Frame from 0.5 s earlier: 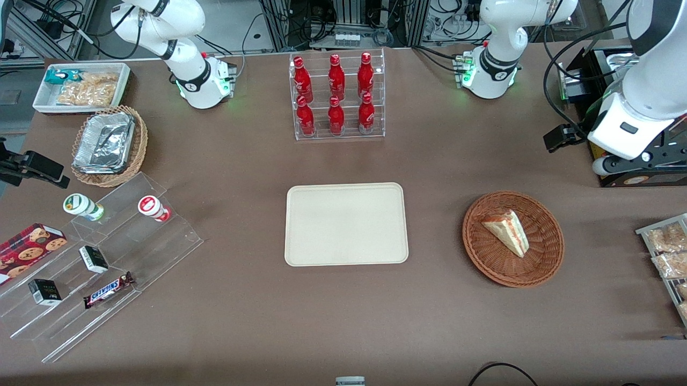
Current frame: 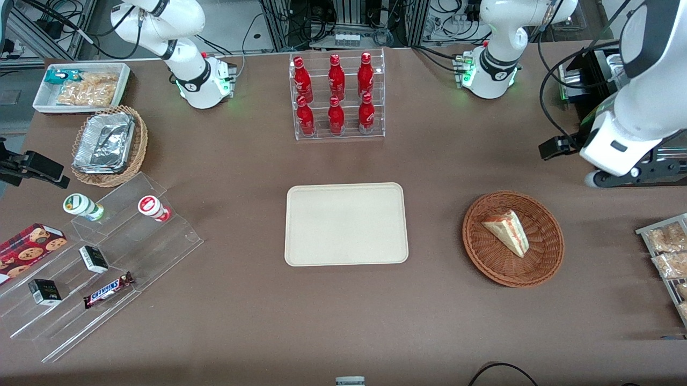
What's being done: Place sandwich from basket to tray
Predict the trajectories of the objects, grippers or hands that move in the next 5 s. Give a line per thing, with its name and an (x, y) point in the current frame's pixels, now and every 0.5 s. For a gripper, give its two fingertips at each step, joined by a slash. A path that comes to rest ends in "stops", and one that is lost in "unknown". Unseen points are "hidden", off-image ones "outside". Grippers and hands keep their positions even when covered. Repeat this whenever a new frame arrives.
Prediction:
triangular sandwich: (508, 232) (508, 232) (508, 232) (508, 232) (508, 232) (491, 232) (444, 230) (381, 225) (361, 229) stops
gripper: (546, 156)/(590, 147) (529, 207)/(564, 194) (506, 239)/(529, 217) (497, 239)/(516, 217) (500, 236)/(511, 221) (496, 230)/(501, 226) (434, 219)/(439, 216) (374, 211)/(381, 210) (356, 220)/(365, 218) (345, 225)/(371, 221) (373, 237)/(404, 227)

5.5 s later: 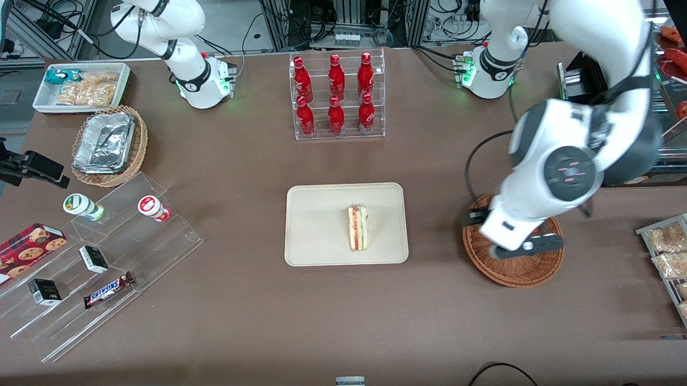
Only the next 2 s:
gripper: (473, 221)/(511, 213) (522, 185)/(564, 178) (519, 174)/(561, 167) (532, 155)/(577, 148) (543, 151)/(588, 144)

